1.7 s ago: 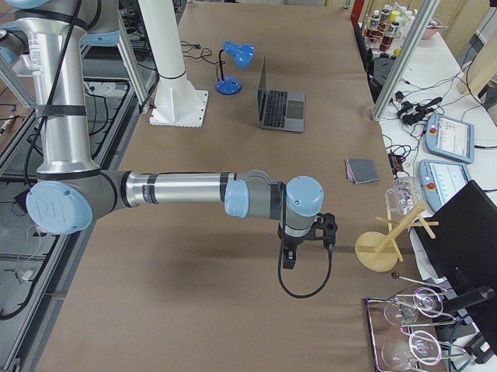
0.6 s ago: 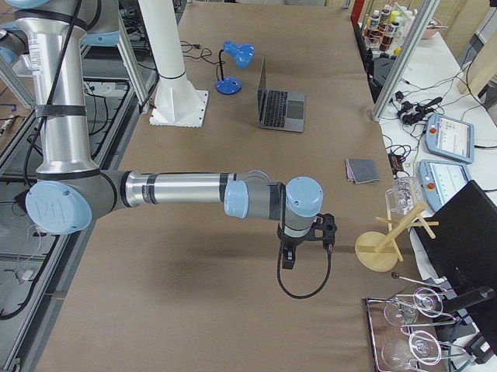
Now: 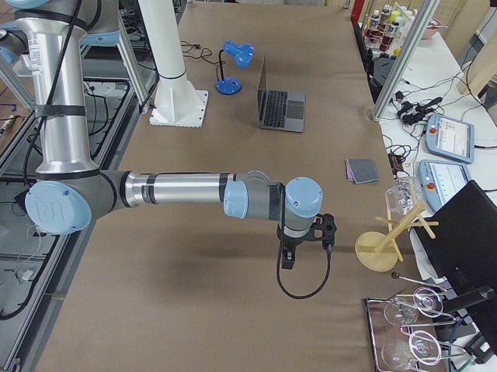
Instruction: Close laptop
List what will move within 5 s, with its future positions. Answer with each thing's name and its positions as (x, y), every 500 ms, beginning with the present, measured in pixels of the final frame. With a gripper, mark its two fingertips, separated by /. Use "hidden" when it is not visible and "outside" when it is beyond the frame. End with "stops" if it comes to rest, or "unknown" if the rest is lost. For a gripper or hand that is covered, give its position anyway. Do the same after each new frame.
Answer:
robot's left gripper: outside outside outside outside (300, 12)/(301, 16) (289, 34)/(291, 36) (277, 46)/(277, 46) (263, 55)/(263, 55) (253, 59)/(253, 59) stops
robot's right gripper: (287, 233)/(285, 261) (287, 233)/(285, 261) (291, 228)/(290, 256) (306, 202)/(308, 228) (306, 151)/(306, 172) (281, 124)/(279, 137) (256, 117)/(256, 117) (241, 110)/(241, 110) (234, 105)/(234, 105) (233, 99)/(233, 99) (242, 95)/(242, 95)

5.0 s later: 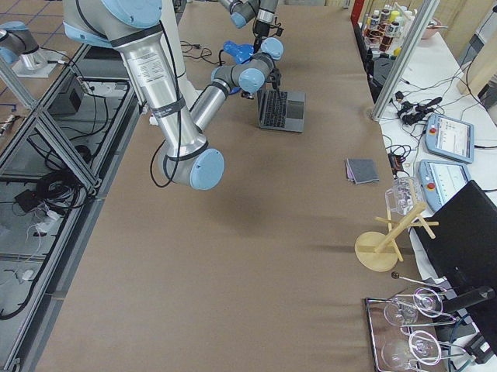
robot's left gripper: (252, 62)/(252, 62) (251, 65)/(251, 65) (253, 67)/(253, 67) (266, 67)/(266, 67) (277, 70)/(277, 70) (285, 75)/(285, 75) (292, 82)/(292, 82) (297, 87)/(297, 87) (298, 92)/(298, 92) (298, 95)/(298, 95) (301, 92)/(301, 92)
robot's right gripper: (242, 95)/(242, 95) (248, 92)/(248, 92) (256, 93)/(256, 93) (263, 94)/(263, 94) (273, 92)/(273, 92) (285, 99)/(285, 99) (294, 102)/(294, 102) (300, 111)/(300, 111) (300, 116)/(300, 116) (300, 117)/(300, 117) (313, 100)/(313, 100)

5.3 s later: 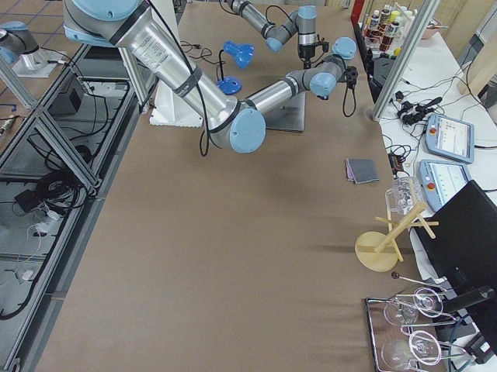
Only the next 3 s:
robot's left gripper: (306, 82)/(306, 83) (315, 46)/(317, 49) (307, 9)/(307, 15) outside/(290, 0) outside stops
robot's right gripper: (319, 96)/(319, 96) (327, 113)/(326, 121) (318, 155)/(320, 174) (302, 200)/(309, 221) (278, 229)/(282, 256) (272, 233)/(274, 261) (272, 233)/(274, 261)

